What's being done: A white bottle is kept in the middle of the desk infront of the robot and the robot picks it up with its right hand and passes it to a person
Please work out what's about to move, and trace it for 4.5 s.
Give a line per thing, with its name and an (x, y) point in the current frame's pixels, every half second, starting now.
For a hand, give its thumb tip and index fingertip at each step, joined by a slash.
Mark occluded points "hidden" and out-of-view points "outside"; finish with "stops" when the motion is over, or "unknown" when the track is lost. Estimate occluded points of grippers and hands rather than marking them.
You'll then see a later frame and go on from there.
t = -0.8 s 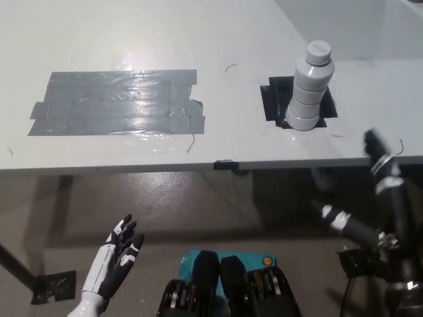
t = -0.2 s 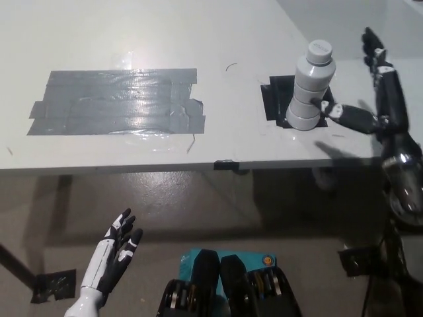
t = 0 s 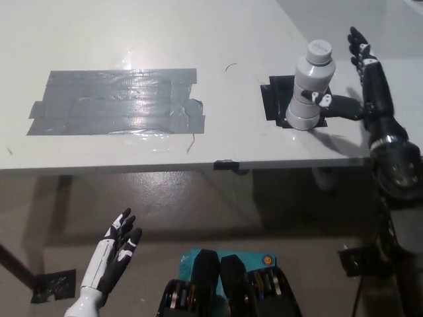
white plastic bottle: (310, 87) (307, 85) (315, 80) (316, 77) (262, 77) (229, 78) (224, 70) hidden hidden hidden
left robot hand: (139, 229)/(129, 209) (140, 228)/(129, 208) (140, 227)/(129, 206) (140, 224)/(129, 203) (142, 220)/(129, 199) (143, 218)/(129, 196) (144, 216)/(128, 194) (145, 217)/(128, 193) (145, 215)/(128, 191) (145, 209)/(130, 187)
right robot hand: (303, 93)/(352, 28) (287, 108)/(323, 66) (292, 101)/(323, 80) (295, 90)/(322, 81) (243, 90)/(269, 79) (212, 92)/(239, 76) (207, 84)/(236, 66) (190, 87)/(214, 48) (223, 71)/(251, 15) (291, 122)/(315, 48)
human hand: outside outside outside outside (231, 0)/(222, 5) (231, 23)/(213, 31) (228, 30)/(207, 38) outside outside outside

